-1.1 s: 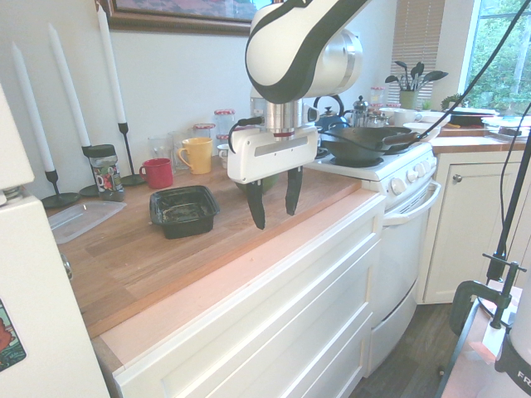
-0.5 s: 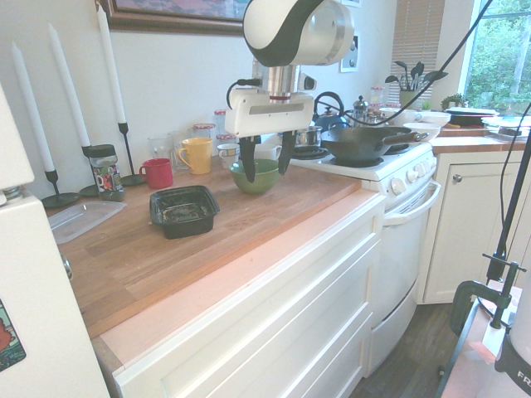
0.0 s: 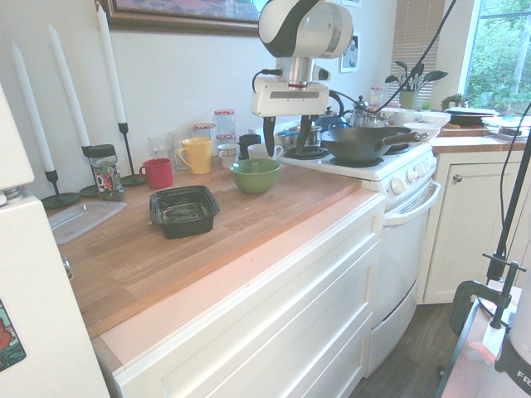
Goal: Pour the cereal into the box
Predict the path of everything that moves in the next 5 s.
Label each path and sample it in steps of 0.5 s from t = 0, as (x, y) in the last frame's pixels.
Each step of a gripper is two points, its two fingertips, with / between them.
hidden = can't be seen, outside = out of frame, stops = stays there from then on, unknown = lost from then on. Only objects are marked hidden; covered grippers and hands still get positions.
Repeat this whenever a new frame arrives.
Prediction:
green bowl: (255, 177) (255, 177) (255, 177) (255, 177) (256, 177) (254, 177) (249, 166) (239, 147) (218, 145) (196, 150) (185, 145)
tan cereal pieces: hidden hidden hidden hidden hidden (255, 179) (251, 169) (241, 152) (221, 152) (199, 160) (189, 157)
robot gripper: (270, 156)/(299, 153) (282, 158)/(307, 158) (267, 170)/(292, 172) (266, 175)/(287, 179) (265, 180)/(282, 186) (267, 181)/(278, 187) (266, 167)/(274, 171) (258, 147)/(265, 148) (238, 143)/(244, 140) (215, 143)/(221, 138) (201, 131)/(206, 127)

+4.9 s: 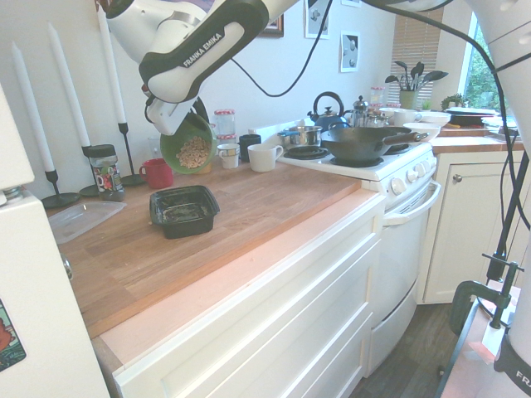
green bowl: (188, 143) (169, 153) (172, 167) (170, 158) (181, 142) (208, 150) (235, 159) (262, 167) (267, 177) stops
tan cereal pieces: (193, 153) (173, 176) (179, 210) stops
robot gripper: (205, 130)/(210, 126) (186, 135)/(191, 130) (186, 147)/(190, 141) (185, 139)/(190, 133) (202, 135)/(208, 130) (227, 147)/(233, 145) (251, 159)/(259, 161) (275, 171)/(284, 176) (280, 180)/(289, 185) (279, 176)/(290, 178) (277, 170)/(293, 168)

